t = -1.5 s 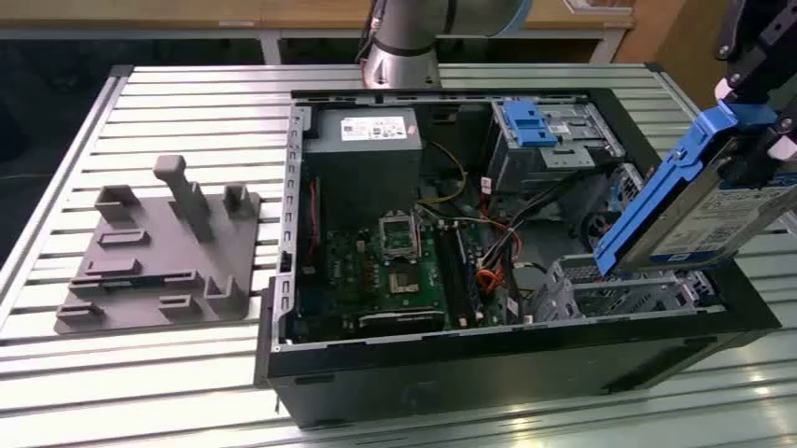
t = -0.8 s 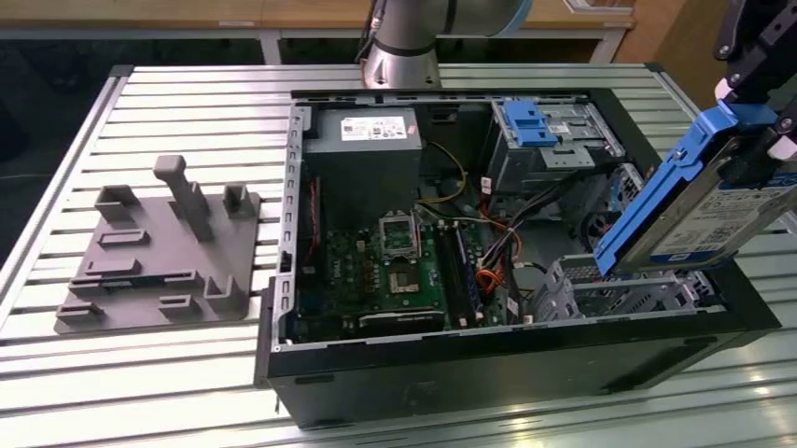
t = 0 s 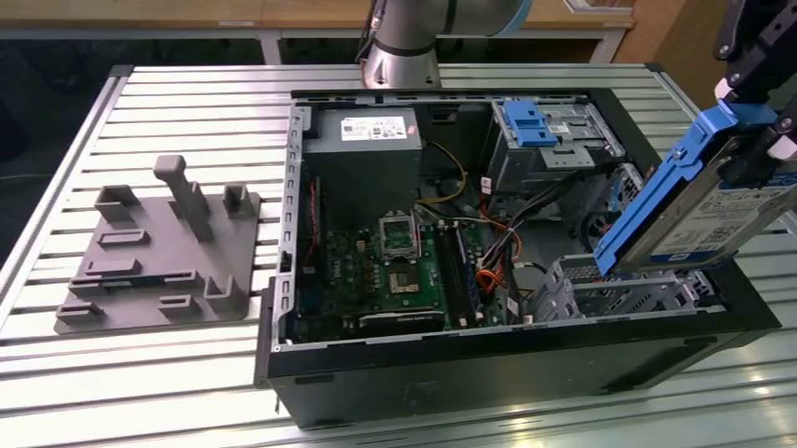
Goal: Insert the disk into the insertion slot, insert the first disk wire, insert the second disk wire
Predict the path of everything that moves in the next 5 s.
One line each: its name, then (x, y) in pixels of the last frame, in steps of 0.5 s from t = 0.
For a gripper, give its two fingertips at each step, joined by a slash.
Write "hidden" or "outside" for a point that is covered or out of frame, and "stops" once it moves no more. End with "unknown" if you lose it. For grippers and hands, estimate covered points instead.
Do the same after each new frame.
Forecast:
hard disk in blue caddy: (715, 194) (710, 187) (705, 180) (702, 175) (700, 174) (698, 173) (695, 171) (690, 168) (686, 169) stops
gripper: (706, 144)/(732, 174) (703, 140)/(728, 170) (699, 134)/(722, 164) (696, 130)/(719, 160) (696, 130)/(719, 160) (694, 129)/(716, 159) (688, 126)/(709, 155) (682, 124)/(703, 153) (678, 126)/(698, 154) stops

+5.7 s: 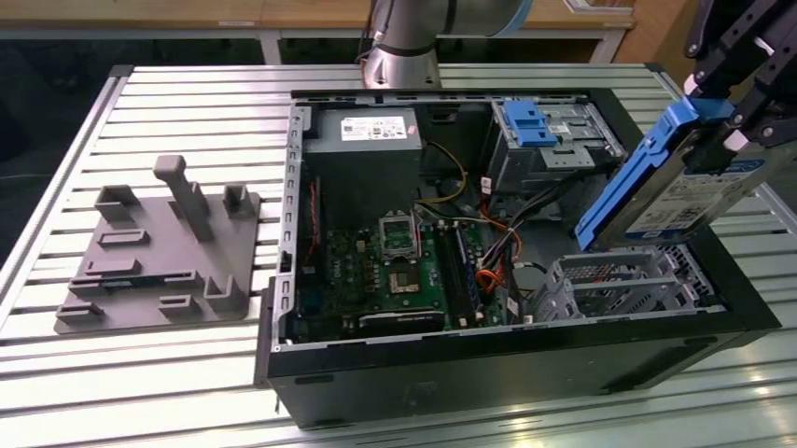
hard disk in blue caddy: (684, 175) (682, 178) (681, 180) (679, 182) (678, 184) (676, 186) (675, 189) (673, 191) (672, 194) stops
gripper: (675, 134)/(694, 162) (673, 136)/(693, 165) (671, 139)/(691, 167) (670, 142)/(689, 170) (669, 144)/(687, 172) (667, 146)/(685, 174) (664, 150)/(683, 178) (662, 153)/(680, 181) (661, 156)/(679, 184) stops

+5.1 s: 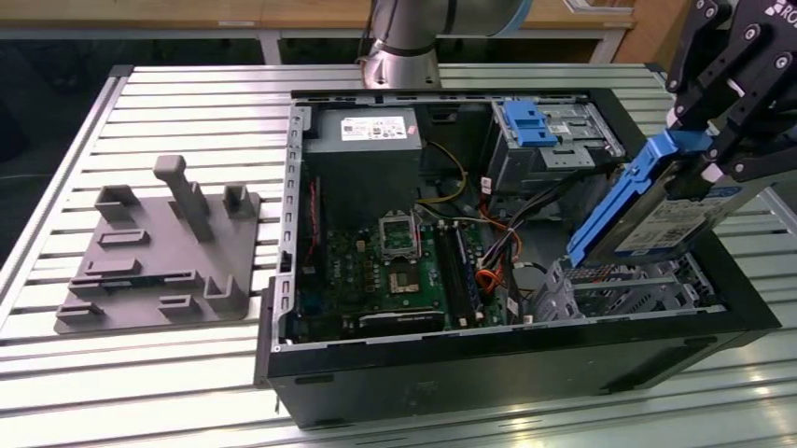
hard disk in blue caddy: (669, 199) (667, 201) (666, 204) (665, 206) (664, 208) (663, 210) (661, 212) (660, 214) (659, 216) (656, 220) (652, 224)
gripper: (659, 161)/(676, 189) (658, 164)/(675, 192) (656, 167)/(673, 195) (655, 170)/(672, 198) (655, 172)/(672, 200) (654, 175)/(671, 203) (653, 177)/(670, 204) (650, 179)/(667, 207) (649, 181)/(666, 209) (647, 184)/(664, 212) (643, 190)/(659, 218)

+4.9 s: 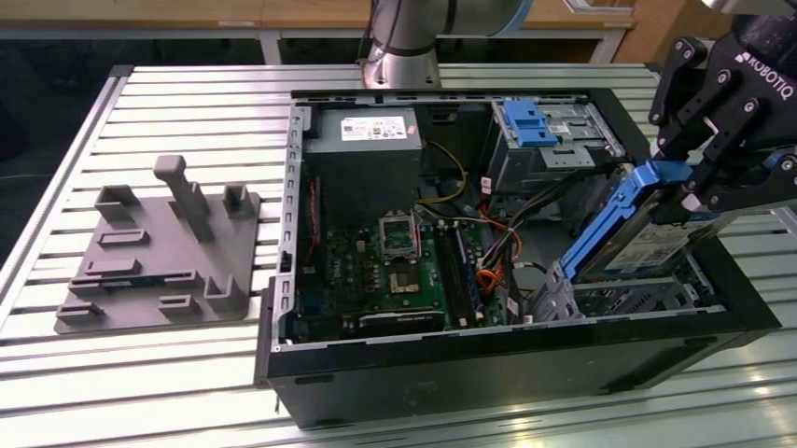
hard disk in blue caddy: (654, 223) (647, 229) (643, 234) (637, 241) (629, 251) (618, 265) (606, 279) (595, 293) stops
gripper: (644, 189)/(660, 217) (639, 195)/(655, 222) (634, 203)/(649, 230) (629, 210)/(644, 237) (626, 217)/(640, 244) (623, 217)/(640, 251) (620, 211)/(644, 256) stops

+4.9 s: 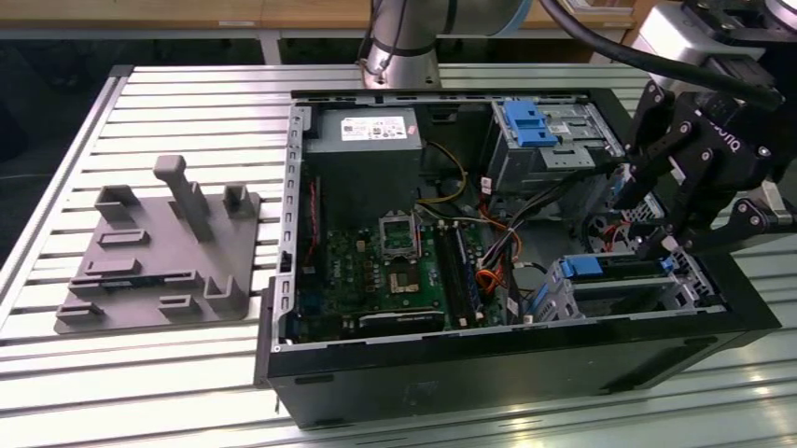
gripper: (620, 210)/(645, 255) (621, 210)/(646, 254) (616, 199)/(640, 241) (622, 208)/(649, 249) (632, 220)/(663, 258) (643, 217)/(675, 255) (650, 215)/(683, 252) (651, 210)/(683, 246) (651, 201)/(683, 235) (650, 191)/(680, 223) (647, 192)/(671, 218)

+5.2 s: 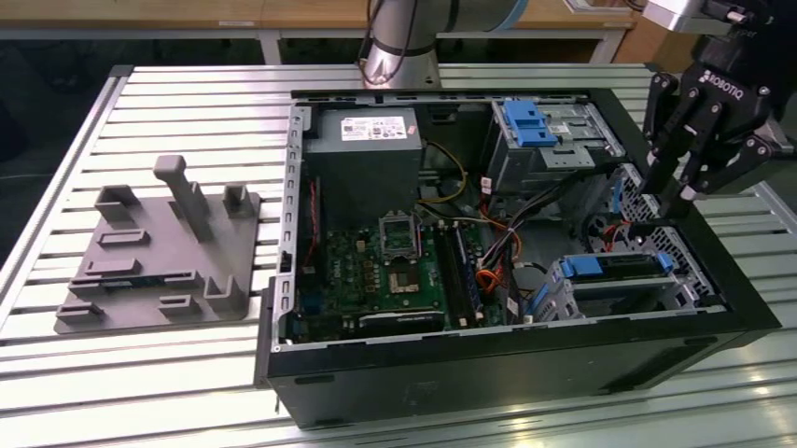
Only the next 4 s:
gripper: (646, 194)/(670, 219) (647, 200)/(667, 221) (646, 203)/(666, 224) (646, 205)/(665, 225) (648, 209)/(661, 224) (647, 211)/(661, 225) (644, 215)/(658, 229) (641, 218)/(655, 233) (640, 220)/(653, 235)

